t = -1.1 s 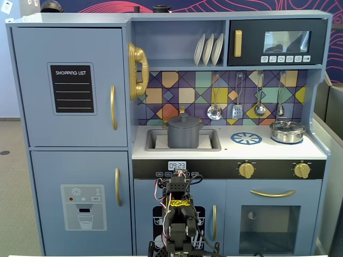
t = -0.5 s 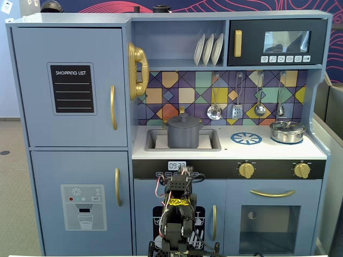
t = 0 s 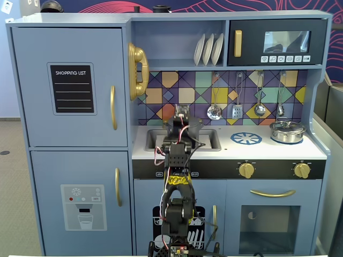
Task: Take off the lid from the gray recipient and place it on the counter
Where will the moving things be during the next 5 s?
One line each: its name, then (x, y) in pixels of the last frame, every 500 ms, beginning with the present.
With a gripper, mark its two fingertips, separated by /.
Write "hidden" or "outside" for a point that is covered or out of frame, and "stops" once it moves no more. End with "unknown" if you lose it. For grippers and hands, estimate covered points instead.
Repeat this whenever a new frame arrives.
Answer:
gray pot lid: (183, 121) (183, 121) (183, 121) (183, 121) (183, 117) (194, 116) (220, 126) (235, 135) (242, 144) stops
black robot gripper: (179, 122)/(186, 122) (179, 118)/(192, 119) (180, 116)/(195, 118) (180, 115)/(193, 116) (180, 111)/(187, 111) (190, 111)/(197, 111) (217, 122)/(223, 122) (232, 131)/(238, 132) (239, 139)/(245, 140) (240, 140)/(252, 142) (221, 131)/(232, 135)

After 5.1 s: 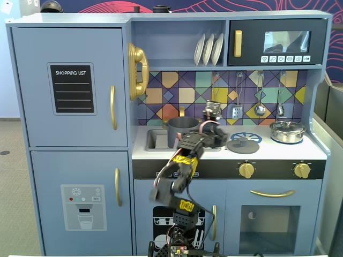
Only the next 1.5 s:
black robot gripper: (217, 129)/(227, 133) (205, 148)/(213, 150) (194, 166)/(199, 167) (185, 181)/(188, 181)

